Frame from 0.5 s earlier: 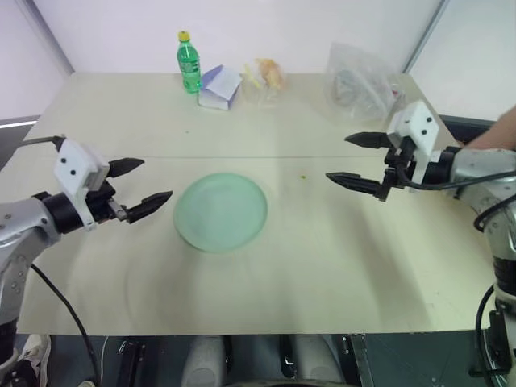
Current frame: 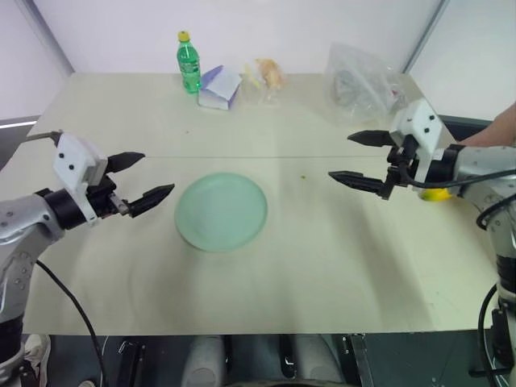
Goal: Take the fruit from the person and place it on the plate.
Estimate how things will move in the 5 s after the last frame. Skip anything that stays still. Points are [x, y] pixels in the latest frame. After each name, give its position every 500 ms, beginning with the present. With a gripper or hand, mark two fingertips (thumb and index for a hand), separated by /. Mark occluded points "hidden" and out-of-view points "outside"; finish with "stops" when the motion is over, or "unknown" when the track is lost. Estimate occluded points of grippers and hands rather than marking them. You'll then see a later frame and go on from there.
yellow banana: [444, 189] [380, 138] [316, 88] [285, 75] [271, 73] [269, 71] [267, 67] [263, 80] [251, 157] [228, 191] [222, 197]
left gripper: [145, 155]/[175, 185] [148, 156]/[178, 185] [151, 156]/[180, 186] [156, 154]/[185, 184] [160, 149]/[189, 179] [160, 146]/[190, 177] [160, 149]/[190, 179] [157, 151]/[188, 182] [145, 159]/[176, 188] [146, 166]/[176, 195] [143, 166]/[174, 196]
right gripper: [347, 137]/[328, 173] [347, 137]/[328, 173] [347, 138]/[328, 173] [333, 108]/[307, 128] [301, 89]/[272, 89] [280, 87]/[252, 82] [266, 81]/[240, 76] [261, 95]/[247, 95] [256, 168]/[244, 180] [236, 199]/[224, 213] [235, 198]/[218, 220]
person's hand: [447, 182]/[442, 174] [389, 123]/[380, 116] [331, 64]/[319, 58] [294, 47]/[283, 45] [275, 43]/[265, 43] [272, 40]/[263, 42] [274, 33]/[261, 38] [284, 14]/[256, 31] outside outside outside

